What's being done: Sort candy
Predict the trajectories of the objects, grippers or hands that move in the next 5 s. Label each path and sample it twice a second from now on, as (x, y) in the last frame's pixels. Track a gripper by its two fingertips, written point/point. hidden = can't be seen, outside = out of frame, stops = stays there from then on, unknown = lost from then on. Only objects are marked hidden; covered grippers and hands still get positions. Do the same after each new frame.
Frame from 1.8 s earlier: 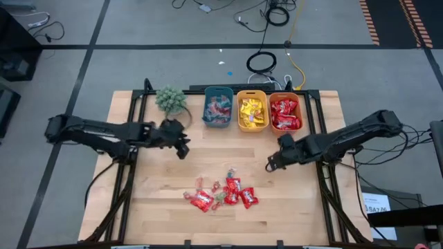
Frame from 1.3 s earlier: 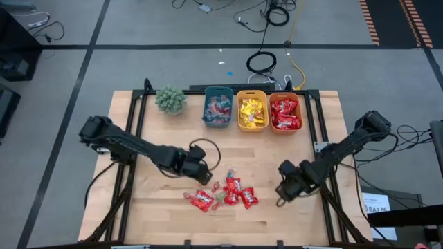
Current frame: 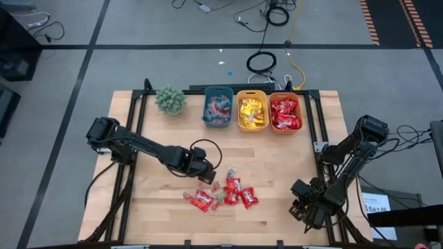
pink wrapped hard candy: (199, 183) hidden hidden hidden hidden hidden (215, 105) hidden hidden (215, 109) (215, 109)
robot's left gripper: (198, 170)/(205, 173) (198, 177)/(206, 180) (195, 181)/(203, 183) (201, 176)/(202, 176) (221, 139)/(222, 140) (217, 97)/(218, 98) (216, 94)/(220, 97) (213, 104)/(217, 108) (213, 151)/(217, 155) (199, 184)/(202, 189) (186, 192)/(187, 198)
robot's right gripper: (294, 202)/(300, 195) (293, 201)/(298, 194) (292, 202)/(298, 196) (292, 203)/(298, 196) (292, 201)/(298, 196) (290, 193)/(298, 190) (288, 187)/(296, 185) (287, 190)/(295, 186) (286, 194)/(292, 188) (283, 200)/(288, 193) (281, 202)/(287, 195)

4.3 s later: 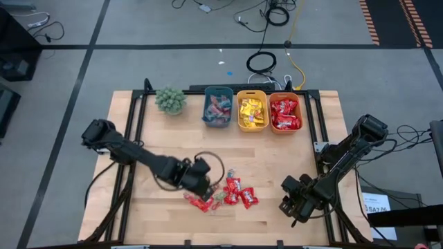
pink wrapped hard candy: (188, 196) hidden hidden hidden hidden hidden hidden (218, 109) stops
robot's left gripper: (206, 175)/(210, 180) (186, 190)/(188, 196) (188, 193)/(189, 199) (187, 196)/(187, 196) (202, 164)/(202, 164) (209, 116)/(209, 116) (215, 97)/(217, 100) (212, 94)/(214, 98) (210, 114)/(213, 118) (197, 154)/(200, 158) (191, 160)/(193, 165)
robot's right gripper: (284, 199)/(289, 192) (282, 201)/(287, 194) (281, 202)/(287, 195) (281, 202)/(287, 195) (279, 200)/(284, 193) (276, 195)/(283, 190) (274, 187)/(282, 185) (273, 183)/(281, 181) (273, 185)/(280, 181) (256, 193)/(260, 184) (249, 203)/(251, 189)

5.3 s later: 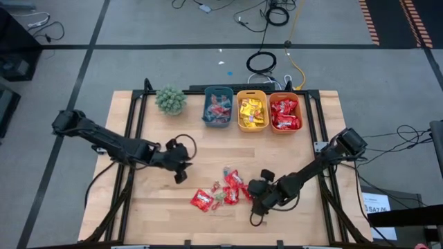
red Skittles packet: (248, 192) (267, 137) (274, 124) (279, 116) (281, 116) (281, 116) (281, 116) (281, 116) hidden hidden hidden
robot's left gripper: (192, 159)/(193, 164) (181, 149)/(182, 154) (177, 146)/(177, 151) stops
robot's right gripper: (253, 196)/(255, 191) (269, 142)/(269, 142) (283, 114)/(288, 115) (277, 112)/(290, 113) (276, 118)/(289, 118) (276, 121)/(287, 119) (263, 135)/(273, 129) (238, 161)/(243, 150) (236, 185)/(240, 173) (238, 175)/(238, 174) (257, 128)/(258, 128)

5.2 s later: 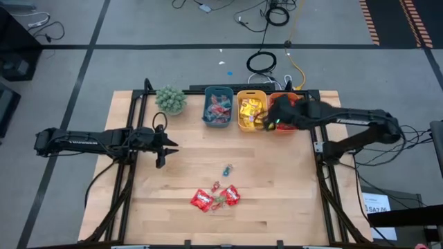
blue wrapped hard candy: (227, 171) (227, 171) (227, 171) (227, 171) (227, 171) (227, 171) (227, 171) (227, 171) (218, 155) (207, 129) (211, 109)
robot's left gripper: (178, 146)/(179, 151) (180, 144)/(180, 149) (181, 143)/(182, 148) (181, 144)/(182, 147) (182, 141)/(183, 144) (183, 137)/(184, 141) (179, 136)/(183, 143) stops
robot's right gripper: (274, 112)/(274, 112) (284, 100)/(287, 100) (284, 100)/(293, 97) (283, 104)/(293, 100) (285, 112)/(295, 110) (277, 128)/(286, 127) (261, 150)/(270, 146) (228, 169)/(230, 158) (222, 172)/(223, 168) (208, 120)/(208, 120) (220, 104)/(223, 102)

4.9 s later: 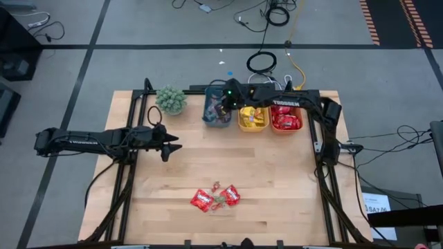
red wrapped hard candy: (216, 187) (216, 187) (216, 187) hidden hidden hidden (214, 109) (216, 108) stops
robot's right gripper: (221, 105)/(223, 104) (220, 107)/(227, 103) (219, 124)/(224, 117) (217, 171)/(218, 161) (214, 192)/(213, 184) (211, 152)/(211, 151) (216, 103)/(218, 101) (217, 105)/(223, 98) (220, 124)/(226, 116) (226, 167)/(228, 156) (213, 201)/(213, 190)

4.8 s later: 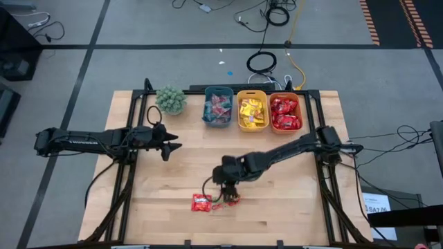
green wrapped hard candy: (219, 200) hidden hidden hidden hidden (216, 104) stops
robot's right gripper: (221, 189)/(221, 178) (217, 203)/(217, 195) (217, 187)/(217, 186) (211, 127)/(211, 127) (214, 106)/(219, 101) (213, 107)/(221, 96) (228, 126)/(235, 115) (235, 182)/(235, 167) (228, 204)/(228, 188) (239, 189)/(239, 188) (241, 145)/(242, 144)

